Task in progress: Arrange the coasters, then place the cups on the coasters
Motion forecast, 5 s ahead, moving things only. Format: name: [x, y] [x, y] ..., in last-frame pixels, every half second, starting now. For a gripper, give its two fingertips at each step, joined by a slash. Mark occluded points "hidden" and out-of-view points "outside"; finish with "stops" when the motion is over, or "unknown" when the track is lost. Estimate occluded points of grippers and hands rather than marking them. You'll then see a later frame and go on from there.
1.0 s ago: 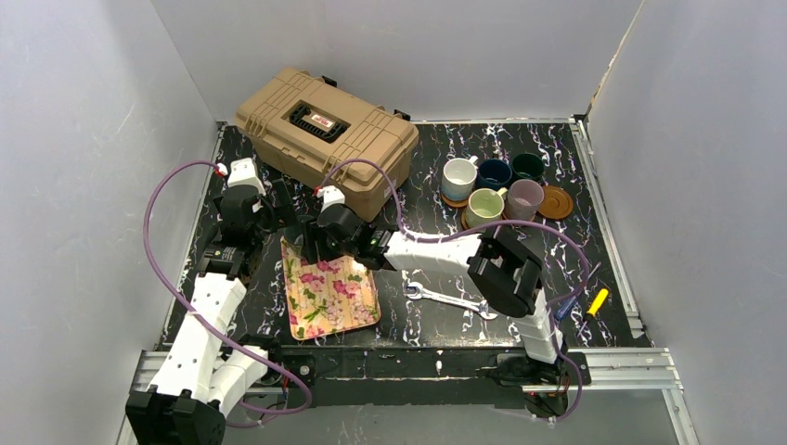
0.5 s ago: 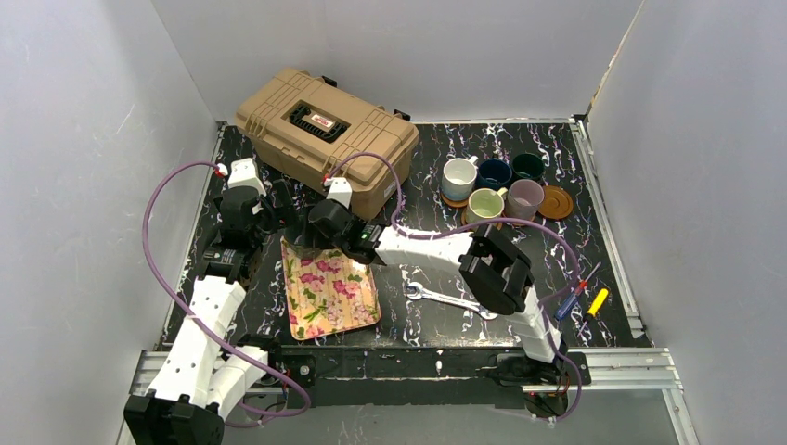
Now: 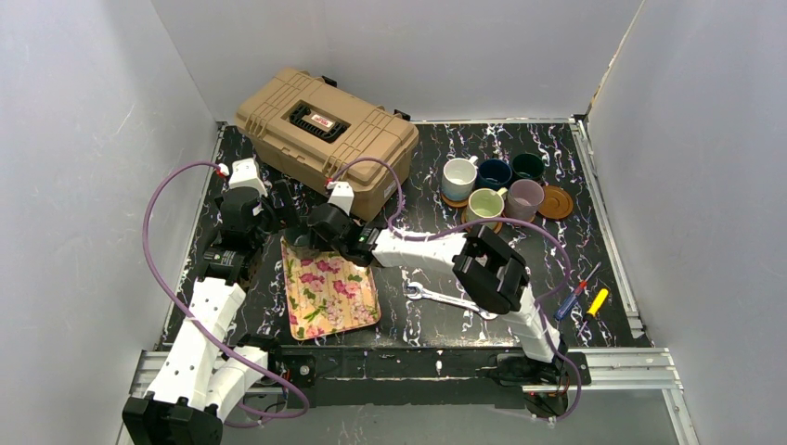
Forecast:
dark gray-green cup: [300, 238] [306, 248] [341, 254] [451, 200] [549, 166] [555, 177] [561, 187] stops
right gripper: [311, 246]/[310, 238] [321, 251]/[320, 243] [357, 254]/[355, 247] [466, 200]/[463, 193] [571, 164]/[568, 156] [576, 173]/[573, 166] [581, 182]/[578, 175] [582, 185]/[579, 178] [580, 186]/[578, 179] [579, 186]/[575, 177] [579, 183]/[568, 173]

